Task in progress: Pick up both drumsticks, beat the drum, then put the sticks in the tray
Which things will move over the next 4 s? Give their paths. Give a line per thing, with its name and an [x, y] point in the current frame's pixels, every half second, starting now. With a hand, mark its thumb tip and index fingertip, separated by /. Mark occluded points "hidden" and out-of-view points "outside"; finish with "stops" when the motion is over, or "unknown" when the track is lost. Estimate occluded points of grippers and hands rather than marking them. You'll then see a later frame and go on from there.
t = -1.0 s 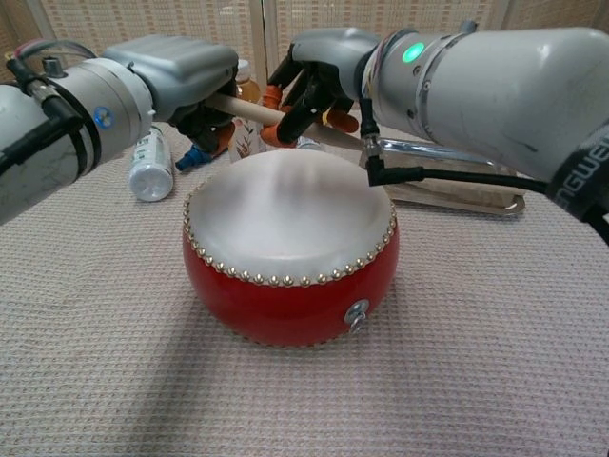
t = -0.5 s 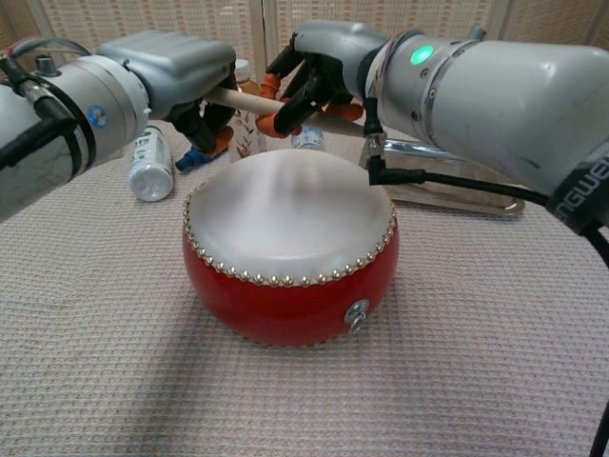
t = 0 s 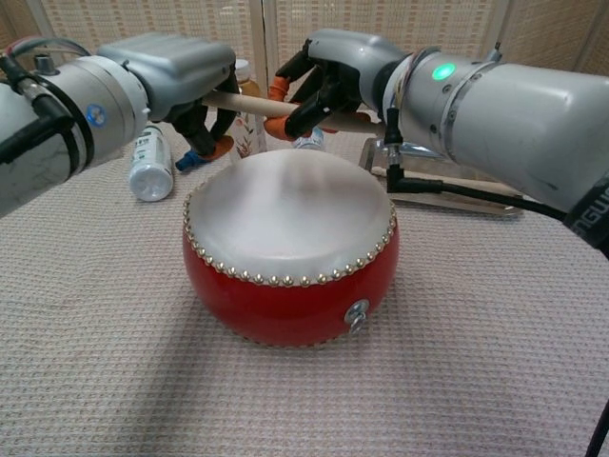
wooden drumstick: [298, 113] [303, 103] [329, 95] [418, 97] [468, 123] [469, 157] [468, 170] [467, 178] [463, 192]
left robot hand: [231, 142]/[233, 101] [218, 142]/[236, 73] [194, 136]/[219, 52] [139, 123]/[161, 36] [99, 130]/[121, 38] [82, 137]/[104, 47] [76, 140]/[97, 52] [72, 140]/[92, 52] [68, 138]/[88, 49]
right robot hand: [266, 125]/[275, 99] [281, 117]/[290, 91] [312, 110]/[319, 83] [397, 111]/[403, 85] [450, 136]/[453, 114] [456, 169]/[455, 151] [461, 179]/[456, 164] [468, 179]/[456, 157] [468, 183]/[450, 149]

